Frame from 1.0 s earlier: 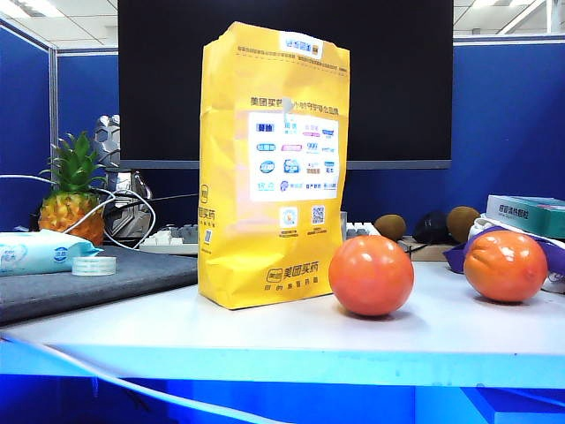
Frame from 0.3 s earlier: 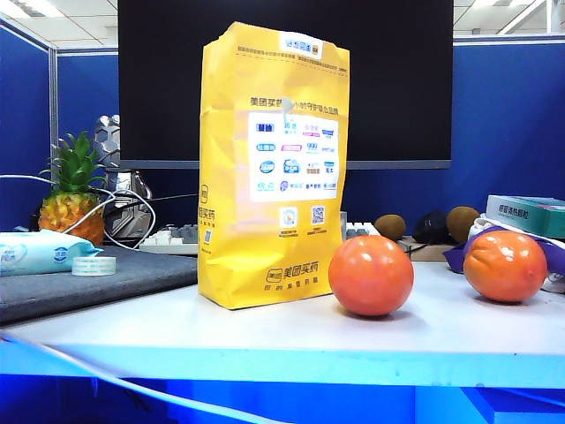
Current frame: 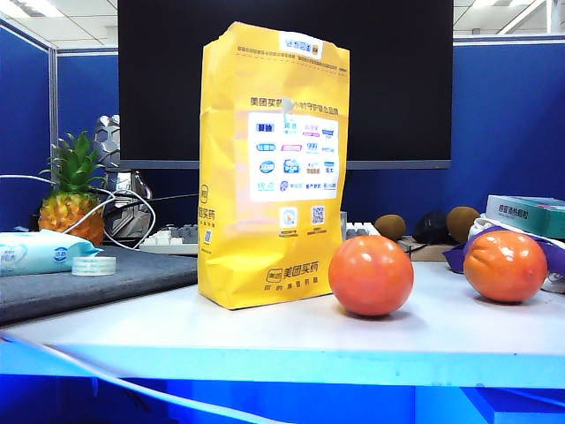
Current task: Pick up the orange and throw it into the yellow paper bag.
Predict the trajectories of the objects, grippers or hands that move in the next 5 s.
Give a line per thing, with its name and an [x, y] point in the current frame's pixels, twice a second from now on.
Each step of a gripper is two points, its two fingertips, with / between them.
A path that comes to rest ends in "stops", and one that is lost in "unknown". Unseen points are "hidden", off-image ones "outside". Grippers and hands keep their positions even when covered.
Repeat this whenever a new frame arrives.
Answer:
round red-orange fruit: [371, 276] [371, 276] [371, 276] [371, 276] [371, 276] [371, 276] [352, 278] [343, 280] [350, 196] hidden hidden
robot's left gripper: outside outside outside [111, 30]/outside [182, 27]/outside [214, 48]/[260, 20] [216, 49]/[264, 17] [215, 50]/[263, 20] outside outside outside
robot's right gripper: outside outside [546, 1]/outside [420, 99]/[478, 128] [389, 195]/[444, 220] [360, 229]/[412, 253] [335, 251]/[385, 273] [317, 259]/[357, 273] [331, 156]/[371, 178] outside outside

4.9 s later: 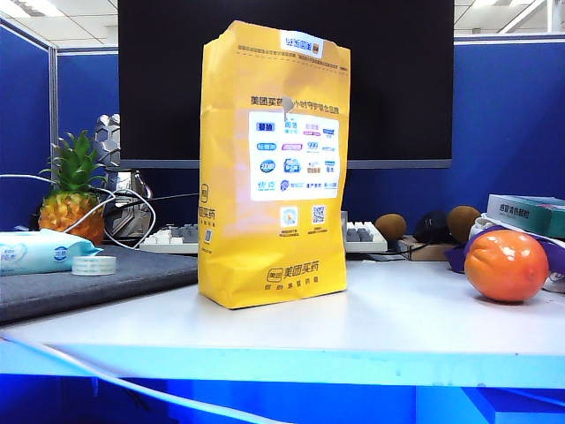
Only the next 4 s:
robot's right gripper: outside outside/[300, 3] outside outside [447, 14]/[505, 49] [455, 90]/[517, 118] [474, 126]/[536, 151] [520, 27]/outside [525, 24]/outside

